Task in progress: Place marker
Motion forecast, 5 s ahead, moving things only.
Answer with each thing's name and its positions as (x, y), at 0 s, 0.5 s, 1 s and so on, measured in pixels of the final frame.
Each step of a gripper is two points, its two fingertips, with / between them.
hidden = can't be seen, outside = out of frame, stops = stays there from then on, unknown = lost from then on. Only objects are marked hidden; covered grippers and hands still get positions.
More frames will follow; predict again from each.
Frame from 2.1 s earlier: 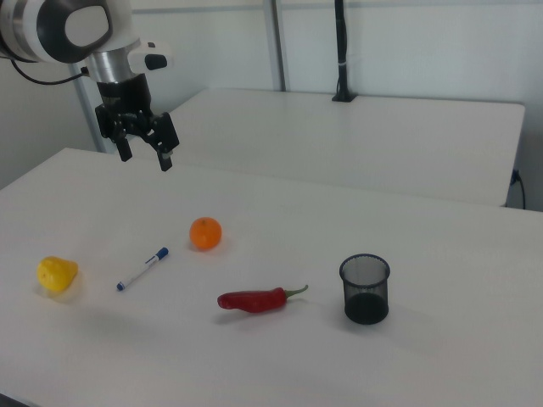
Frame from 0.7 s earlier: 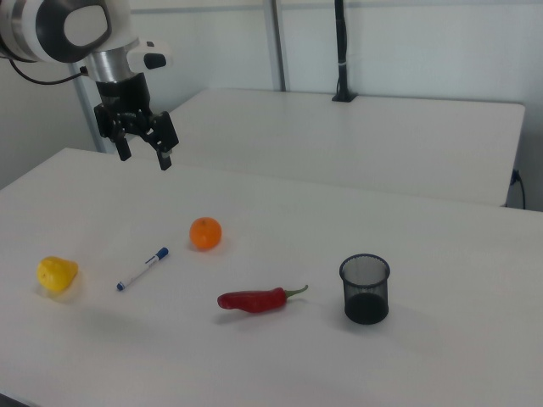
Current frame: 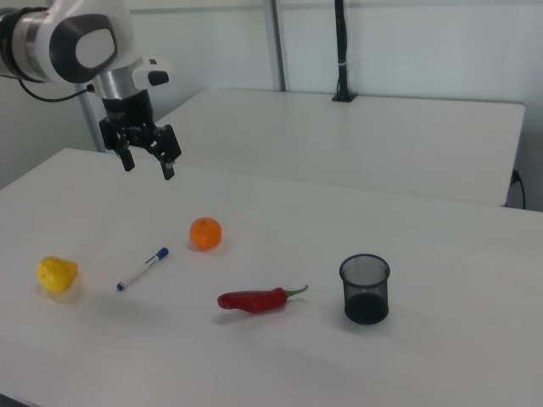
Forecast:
white marker with blue cap: (143, 269) (143, 269) (143, 269) (143, 269) (143, 269) (143, 269) (144, 269) (146, 266) (147, 228) (169, 206) (194, 186)
gripper: (169, 177)/(132, 170) (184, 201)/(149, 194) (171, 225)/(139, 216) (164, 248)/(136, 240) (163, 259)/(143, 254) (160, 268)/(142, 263) (154, 267)/(149, 266) (154, 265)/(149, 264) (157, 227)/(152, 226) (149, 187)/(144, 186) (178, 175)/(171, 174)

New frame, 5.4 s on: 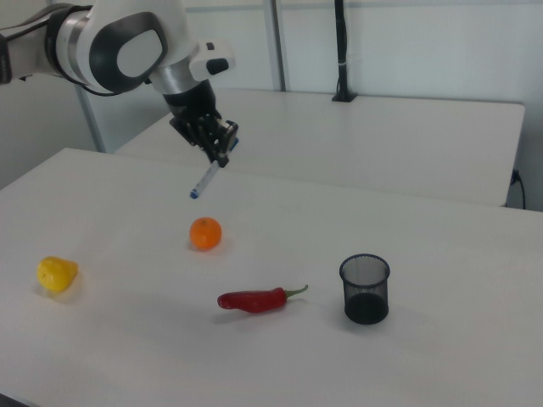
white marker with blue cap: (215, 168) (287, 170) (340, 182) (367, 207) (370, 228) (373, 249) (374, 255) (373, 262) (371, 271) (368, 279) (368, 281)
gripper: (223, 165)/(216, 163) (298, 159)/(292, 158) (356, 175)/(349, 173) (374, 200)/(368, 198) (377, 222)/(371, 220) (381, 245)/(374, 243) (382, 251)/(374, 248) (385, 252)/(370, 246) (392, 253)/(361, 241) (393, 245)/(357, 232) (353, 225)/(316, 208)

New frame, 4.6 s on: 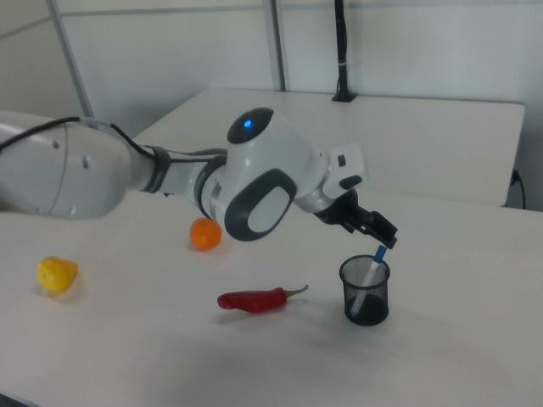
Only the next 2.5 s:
gripper: (391, 243)/(355, 230) (346, 223)/(309, 205) (256, 175)/(228, 148) (191, 146)/(165, 125) (179, 151)/(143, 138) (186, 162)/(148, 155)

